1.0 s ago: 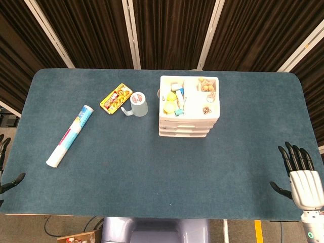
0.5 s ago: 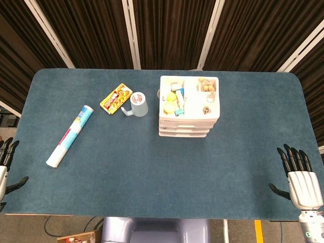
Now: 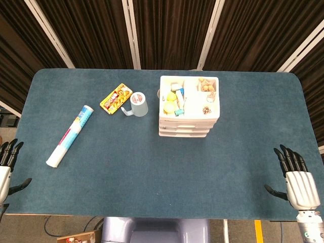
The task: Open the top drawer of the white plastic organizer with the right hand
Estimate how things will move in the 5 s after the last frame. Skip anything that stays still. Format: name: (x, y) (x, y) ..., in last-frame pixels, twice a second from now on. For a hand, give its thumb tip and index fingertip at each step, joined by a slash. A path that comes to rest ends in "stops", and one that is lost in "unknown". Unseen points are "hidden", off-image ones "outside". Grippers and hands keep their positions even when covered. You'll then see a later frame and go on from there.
clear plastic drawer: (187, 111) (187, 111) (187, 111) (187, 111) (187, 111) (187, 111) (187, 111) (187, 112) (185, 113) (183, 115) (182, 121)
right hand: (265, 185)/(274, 148) (234, 174)/(232, 136) (197, 170)/(194, 137) (186, 158)/(185, 131) (185, 148)/(184, 126) (180, 146)/(180, 125) (177, 148)/(179, 126) (177, 149)/(178, 127) (176, 145)/(174, 127) (175, 146)/(172, 129) (174, 154)/(171, 135)

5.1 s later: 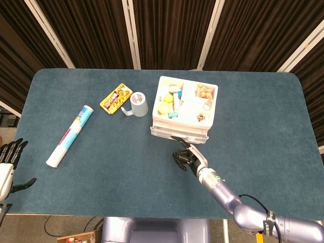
clear plastic drawer: (181, 122) (181, 122) (181, 122) (181, 122) (181, 122) (181, 124) (181, 129) (180, 135) (180, 140) stops
right hand: (174, 155)/(171, 137) (176, 165)/(178, 141) (181, 168)/(181, 140) (192, 163)/(190, 134) (196, 157)/(193, 132) (194, 156)/(189, 139) (196, 159)/(189, 145) (196, 163)/(190, 150) (195, 167)/(190, 147) (194, 170)/(193, 140) (235, 179)/(239, 142)

